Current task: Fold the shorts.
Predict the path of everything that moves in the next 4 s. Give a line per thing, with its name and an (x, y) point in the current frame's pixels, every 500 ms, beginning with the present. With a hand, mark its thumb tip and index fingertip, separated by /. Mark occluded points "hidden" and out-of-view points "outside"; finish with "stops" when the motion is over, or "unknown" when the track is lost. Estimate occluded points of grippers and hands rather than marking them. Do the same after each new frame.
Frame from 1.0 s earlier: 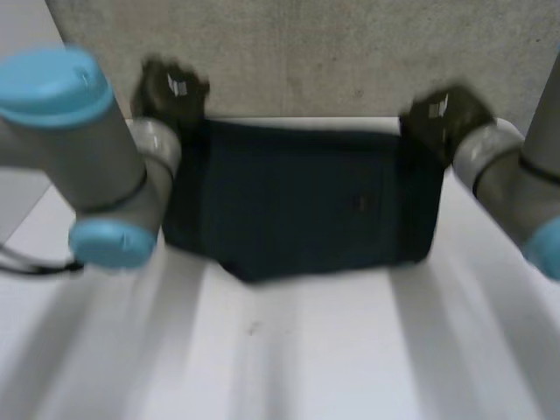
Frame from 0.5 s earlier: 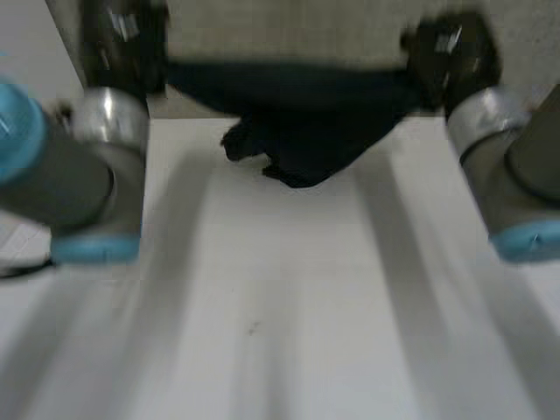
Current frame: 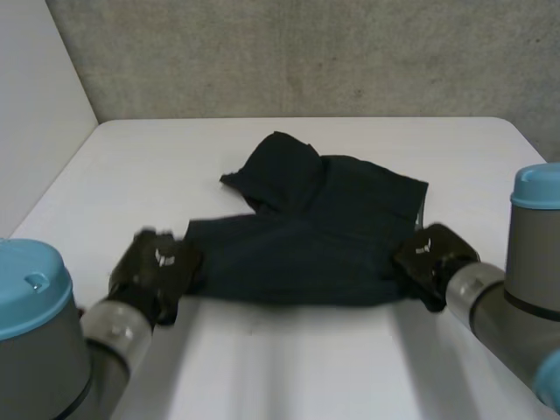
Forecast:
dark green shorts: (311, 228) (298, 242) (274, 185) (295, 159) (270, 87) (286, 222) (291, 273) (288, 280) (287, 282)
left robot hand: (182, 297)/(197, 268) (146, 286)/(169, 246) (101, 91)/(126, 53) (187, 71)/(190, 45) (169, 88)/(174, 58) (187, 292)/(205, 259) (175, 351)/(201, 312) (203, 240)/(224, 199) (214, 226)/(231, 189)
right robot hand: (418, 295)/(395, 264) (446, 279)/(418, 244) (462, 146)/(430, 108) (400, 91)/(383, 61) (398, 106)/(383, 73) (391, 266)/(370, 235) (423, 335)/(399, 302) (420, 339)/(396, 305) (419, 338)/(395, 305)

